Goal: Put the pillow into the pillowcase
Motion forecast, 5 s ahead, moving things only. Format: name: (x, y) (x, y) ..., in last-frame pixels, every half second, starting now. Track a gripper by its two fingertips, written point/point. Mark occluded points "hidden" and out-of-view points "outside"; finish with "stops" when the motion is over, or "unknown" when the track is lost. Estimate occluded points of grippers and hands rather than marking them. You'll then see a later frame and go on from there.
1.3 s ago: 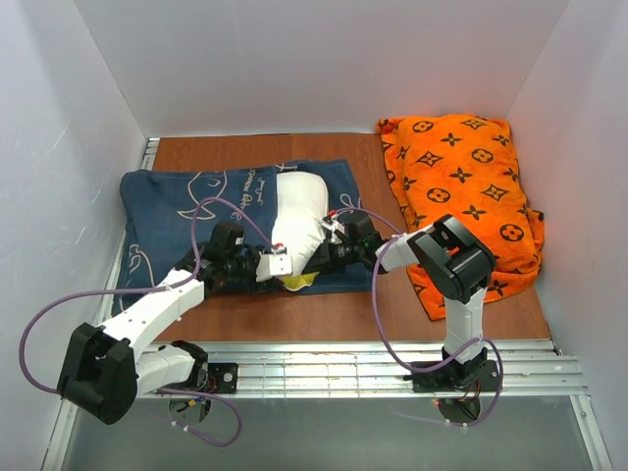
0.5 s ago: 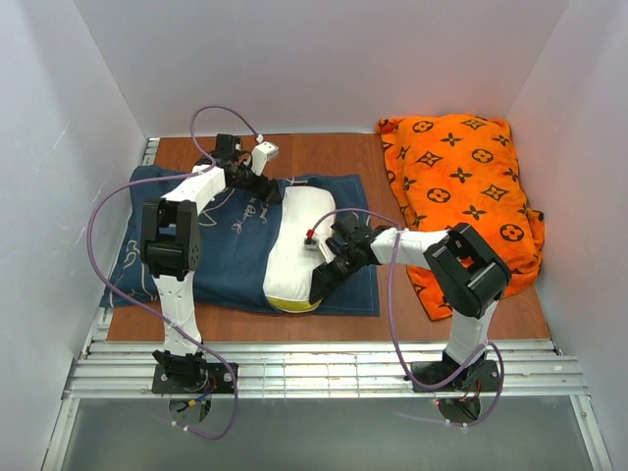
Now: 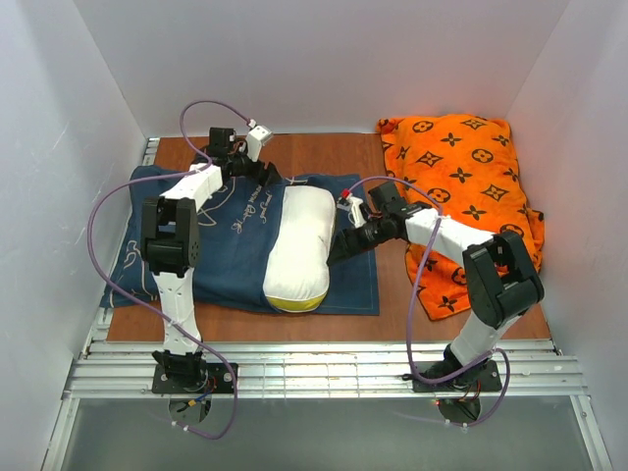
white pillow with yellow band: (238, 242) (237, 239) (235, 235) (234, 228) (234, 212) (235, 221) (238, 215) (240, 209) (241, 204) (243, 200) (246, 197)
navy blue pillowcase: (242, 242) (239, 238) (236, 233) (236, 228) (246, 218) (250, 227) (254, 223) (254, 220) (254, 218) stops
left gripper: (271, 185)/(282, 179) (280, 179)/(287, 174) (288, 174)/(293, 169) (297, 168)/(299, 164) (304, 166)/(306, 162) (306, 182)/(308, 178) (286, 233)/(299, 218) (277, 238)/(291, 219) (273, 229)/(285, 209) (271, 219)/(280, 200) (275, 208)/(281, 196)
right gripper: (327, 261)/(331, 265) (315, 245)/(319, 249) (303, 229)/(307, 233) (292, 216)/(296, 220) (286, 210)/(289, 214) (295, 229)/(298, 233) (296, 214)/(299, 218) (300, 206)/(304, 212) (306, 202)/(311, 209) (311, 200)/(317, 208) (316, 204)/(321, 211)

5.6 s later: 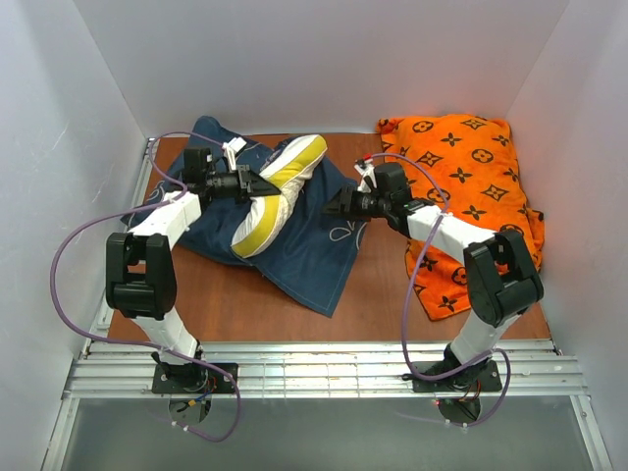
white pillow with yellow band: (250, 194) (256, 194) (261, 194) (267, 194) (268, 195) (268, 195) (269, 195) (267, 196) (267, 198) (273, 191) (284, 199)
navy blue pillowcase: (258, 213) (264, 214) (270, 214) (276, 215) (276, 215) (277, 216) (278, 216) (276, 212) (276, 212) (287, 210) (294, 211)
left gripper: (280, 193)/(282, 190) (281, 192)/(283, 188) (283, 190)/(285, 186) (285, 188)/(286, 184) (285, 189)/(287, 185) (286, 189)/(288, 186) (286, 189)/(289, 186) (286, 193)/(288, 190) (285, 197)/(286, 194) (274, 189)/(276, 185) (287, 205)/(289, 201)
right gripper: (322, 209)/(327, 216) (321, 203)/(325, 211) (320, 197)/(324, 205) (319, 191)/(323, 200) (315, 197)/(319, 205) (311, 202)/(316, 210) (307, 207)/(312, 215) (306, 201)/(311, 209) (307, 201)/(312, 209) (337, 192)/(341, 198) (344, 197)/(349, 203)

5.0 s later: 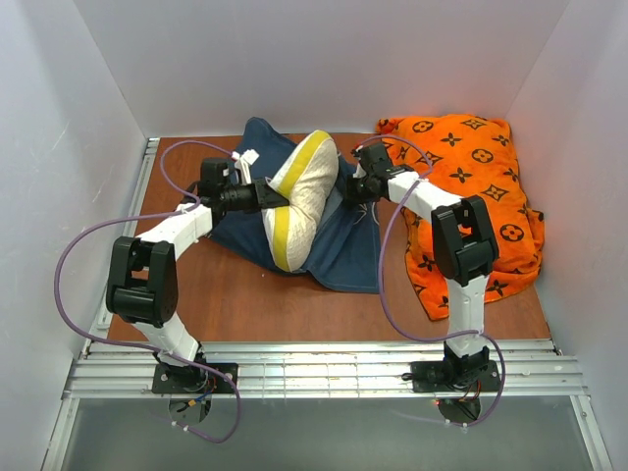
white pillow with yellow band: (284, 199) (285, 200) (286, 200) (289, 204) (285, 206) (280, 204) (276, 206) (273, 207) (269, 208) stops
navy blue pillowcase: (294, 211) (300, 211) (303, 211) (304, 212) (298, 216) (295, 214) (292, 216) (288, 217) (285, 218) stops
left gripper: (287, 205)/(289, 201) (289, 207)/(291, 203) (293, 210)/(296, 204) (314, 223)/(320, 214) (312, 227)/(317, 220) (311, 226)/(316, 219) (309, 226)/(313, 221) (306, 227)/(309, 223) (304, 229)/(307, 225) (295, 228)/(298, 224) (293, 223)/(296, 219)
right gripper: (344, 197)/(349, 203) (346, 191)/(352, 198) (360, 178)/(364, 185) (372, 173)/(376, 178) (360, 189)/(364, 197) (345, 185)/(349, 192) (352, 192)/(357, 199) (353, 199)/(359, 206) (339, 204)/(345, 210) (336, 200)/(342, 206) (345, 192)/(350, 198)

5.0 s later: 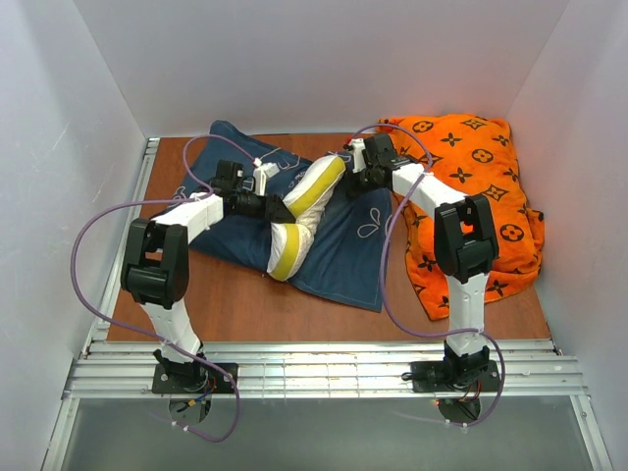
left gripper: (293, 223)/(296, 219) (325, 216)/(332, 209) (330, 216)/(338, 209) (329, 199)/(339, 192) (332, 199)/(342, 192) (335, 200)/(340, 195) (338, 205)/(346, 198) (321, 212)/(332, 203) (323, 213)/(332, 205) (329, 216)/(334, 210) (332, 209)/(336, 204)

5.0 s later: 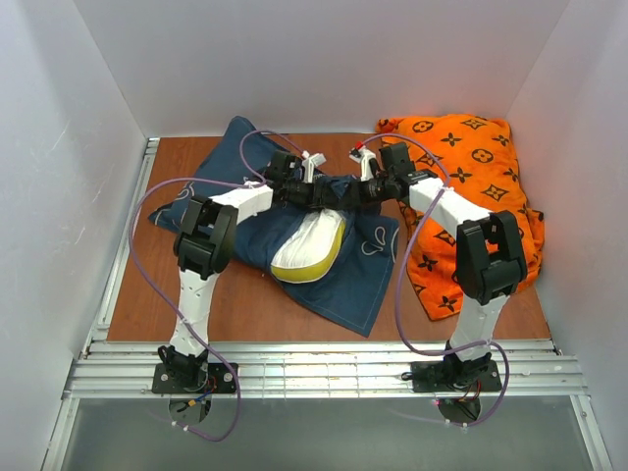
white pillow with yellow band: (269, 209) (272, 203) (268, 201) (268, 199) (268, 198) (265, 187) (261, 187) stops
navy blue pillowcase: (283, 224) (288, 210) (279, 205) (278, 203) (278, 202) (275, 197) stops
left gripper: (333, 208)/(337, 203) (311, 208)/(320, 201) (325, 251)/(343, 238) (331, 286)/(349, 277) (318, 243)/(335, 238) (318, 214)/(332, 201) (315, 220)/(319, 217) (313, 216)/(317, 212) (313, 216)/(317, 212) (313, 214)/(316, 211) (311, 212)/(314, 208)
right gripper: (341, 200)/(345, 206) (346, 185)/(350, 190) (353, 173)/(357, 179) (363, 211)/(369, 220) (367, 230)/(375, 240) (357, 235)/(365, 243) (347, 204)/(352, 211) (346, 204)/(352, 211) (339, 206)/(344, 213) (333, 204)/(338, 210) (337, 212)/(343, 219)

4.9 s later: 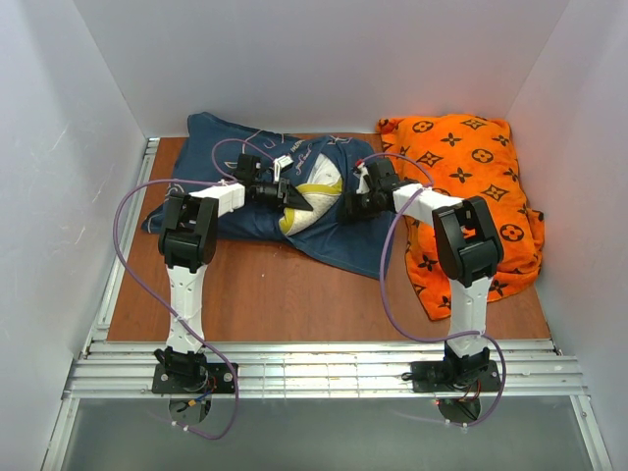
white pillow with yellow band: (258, 186) (258, 186) (258, 186) (257, 188) (257, 190) (255, 191) (250, 191) (254, 191) (255, 192) (257, 196) (260, 200)
navy blue pillowcase: (273, 193) (273, 193) (273, 193) (272, 195) (271, 196) (269, 197) (269, 195) (274, 194) (276, 192) (280, 196) (285, 200)
left gripper: (311, 212)/(314, 208) (311, 211)/(314, 208) (310, 210)/(313, 207) (309, 210)/(312, 207) (309, 209)/(311, 206) (309, 209)/(311, 206) (313, 209)/(316, 205) (322, 211)/(326, 206) (325, 215)/(329, 209) (327, 223)/(331, 217) (329, 232)/(334, 224)
right gripper: (338, 213)/(343, 220) (334, 211)/(340, 218) (331, 208)/(337, 215) (329, 207)/(335, 213) (328, 205)/(333, 211) (327, 202)/(332, 209) (329, 197)/(333, 204) (333, 197)/(338, 203) (323, 199)/(327, 203) (325, 204)/(329, 208) (327, 209)/(331, 213)

